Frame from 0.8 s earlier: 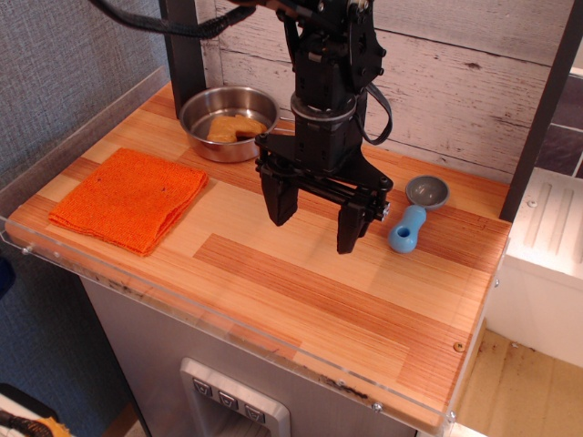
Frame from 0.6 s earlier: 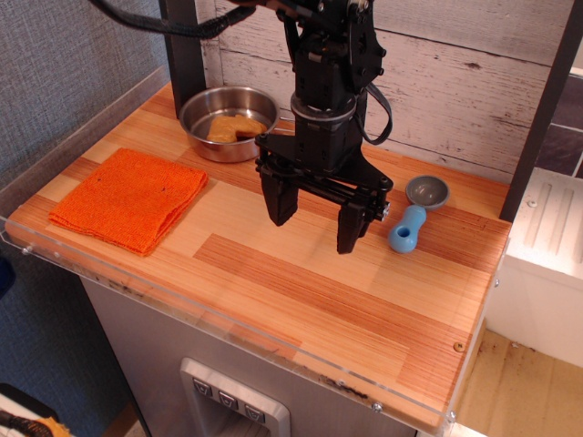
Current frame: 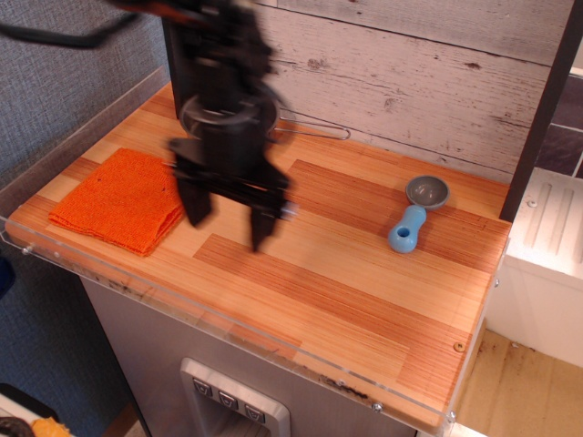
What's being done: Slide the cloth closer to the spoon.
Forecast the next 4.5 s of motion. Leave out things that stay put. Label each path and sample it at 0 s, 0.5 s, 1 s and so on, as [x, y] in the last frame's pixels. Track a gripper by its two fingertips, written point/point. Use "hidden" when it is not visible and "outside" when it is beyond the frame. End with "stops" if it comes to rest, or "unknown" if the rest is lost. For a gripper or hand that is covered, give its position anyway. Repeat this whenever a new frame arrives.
orange cloth: [130, 199] [130, 199] [130, 199] [130, 199] [131, 196] [150, 202] [213, 223] [280, 259] [311, 266] [302, 251]
black robot gripper: [197, 224]/[257, 250] [94, 200]/[148, 224] [91, 199]/[142, 222] [87, 198]/[135, 219] [89, 196]/[135, 217] [110, 201]/[157, 223] [171, 219]/[220, 243] [236, 248]/[289, 276] [269, 241]/[327, 267] [264, 202]/[328, 226]

